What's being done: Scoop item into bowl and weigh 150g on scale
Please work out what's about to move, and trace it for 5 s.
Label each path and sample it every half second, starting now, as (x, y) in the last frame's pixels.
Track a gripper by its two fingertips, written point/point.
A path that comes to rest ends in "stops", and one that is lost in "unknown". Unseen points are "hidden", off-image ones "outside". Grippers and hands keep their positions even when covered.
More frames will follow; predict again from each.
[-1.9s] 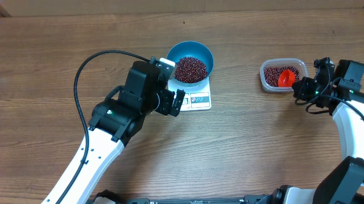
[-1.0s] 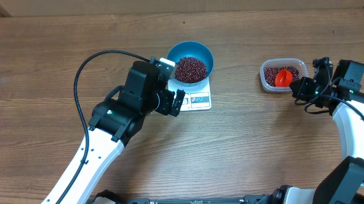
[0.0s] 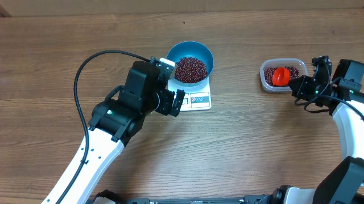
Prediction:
robot's right gripper: (290, 84)/(290, 84) (292, 85)/(292, 85) (292, 87)/(292, 87) (288, 90)/(288, 90) (284, 92)/(284, 92) (288, 86)/(288, 86) (292, 85)/(292, 85) (290, 90)/(290, 90) (285, 88)/(285, 88) (290, 86)/(291, 86) (296, 88)/(296, 88)

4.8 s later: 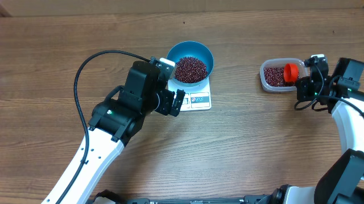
red measuring scoop with blue handle: (292, 76) (287, 78) (284, 79) (285, 78) (281, 81) (278, 82) (285, 75) (282, 70) (266, 65) (231, 60) (204, 55)
robot's right gripper: (297, 83)/(297, 83) (291, 89)/(291, 89) (293, 84)/(293, 84) (292, 85)/(292, 85) (287, 89)/(287, 89) (285, 90)/(285, 90) (292, 81)/(292, 81) (294, 79)/(294, 79) (275, 73)/(275, 73) (229, 67)/(229, 67) (215, 66)/(215, 66)

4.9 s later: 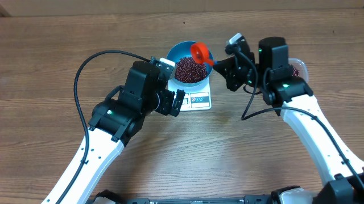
red measuring scoop with blue handle: (204, 56) (205, 53) (207, 51) (208, 50) (208, 50) (208, 50) (209, 51) (228, 54) (262, 57) (289, 60) (289, 68)
robot's right gripper: (216, 65)/(216, 65) (217, 62)/(217, 62) (218, 60)/(218, 60) (220, 59)/(220, 59) (221, 59)/(221, 59) (221, 59)/(221, 59) (217, 62)/(217, 62) (234, 60)/(234, 60) (271, 63)/(271, 63) (301, 72)/(301, 72) (307, 80)/(307, 80)

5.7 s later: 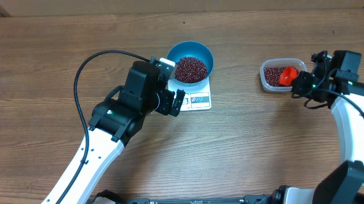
red measuring scoop with blue handle: (290, 78) (283, 78) (279, 80) (280, 81) stops
robot's right gripper: (292, 83)/(292, 83) (284, 81)/(294, 87) (281, 85)/(305, 98) (284, 88)/(310, 99) (289, 94)/(318, 99) (279, 83)/(305, 84) (286, 75)/(315, 73) stops

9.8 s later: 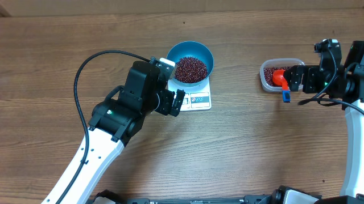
robot's left gripper: (153, 81)/(182, 93) (153, 83)/(181, 95) (145, 84)/(176, 96) (122, 100)/(154, 110) (119, 106)/(150, 116) (114, 111)/(145, 119) (109, 114)/(140, 119) (106, 118)/(137, 121) stops

